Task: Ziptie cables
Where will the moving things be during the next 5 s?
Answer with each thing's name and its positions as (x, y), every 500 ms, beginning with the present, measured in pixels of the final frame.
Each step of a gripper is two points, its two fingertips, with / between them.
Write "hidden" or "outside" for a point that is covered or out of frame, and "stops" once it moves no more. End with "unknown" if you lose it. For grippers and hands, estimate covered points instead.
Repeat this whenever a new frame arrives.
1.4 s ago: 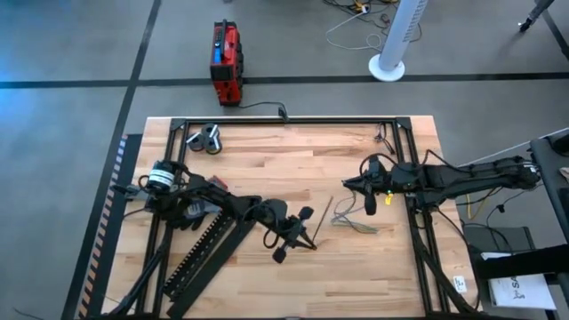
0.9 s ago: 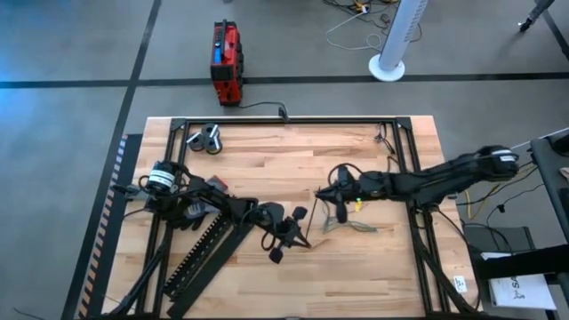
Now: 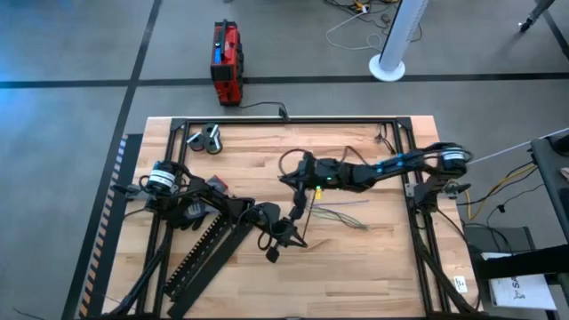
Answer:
black zip tie: (309, 216) (310, 216) (311, 216) (311, 216) (310, 216) (309, 216) (310, 215) (310, 214) (310, 212) (309, 209) (310, 203)
left gripper: (308, 245)/(306, 247) (308, 245)/(306, 247) (308, 245)/(306, 247) (308, 245)/(306, 247) (308, 244)/(306, 246) (309, 244)/(307, 245) (309, 243)/(307, 245) (309, 242)/(308, 244) (311, 236)/(309, 238) (314, 223)/(313, 225) (315, 212)/(314, 214)
right gripper: (278, 178)/(279, 180) (295, 178)/(294, 183) (312, 179)/(309, 186) (322, 181)/(317, 189) (320, 186)/(315, 194) (318, 191)/(314, 198) stops

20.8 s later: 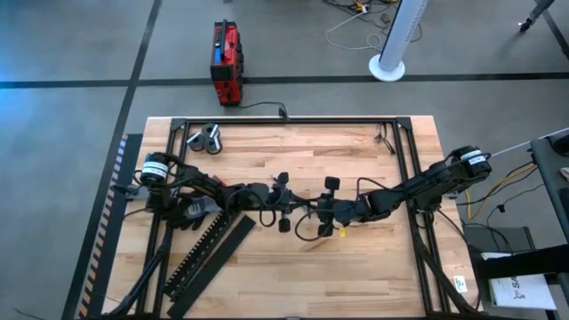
black zip tie: (309, 205) (308, 206) (307, 214) (307, 220) (312, 219) (323, 217) (335, 213) (338, 215) stops
left gripper: (310, 200)/(310, 202) (313, 198)/(313, 200) (310, 203)/(310, 205) (308, 207)/(308, 209) (308, 206)/(307, 212) (309, 204)/(308, 212) (319, 196)/(318, 204) (332, 204)/(330, 211) (339, 213)/(335, 222) (344, 215)/(339, 224) (344, 218)/(340, 226)
right gripper: (309, 199)/(308, 208) (306, 204)/(305, 212) (307, 207)/(306, 212) (309, 212)/(308, 213) (315, 215)/(314, 217) (328, 213)/(327, 215) (339, 210)/(338, 212) (340, 217)/(339, 218) stops

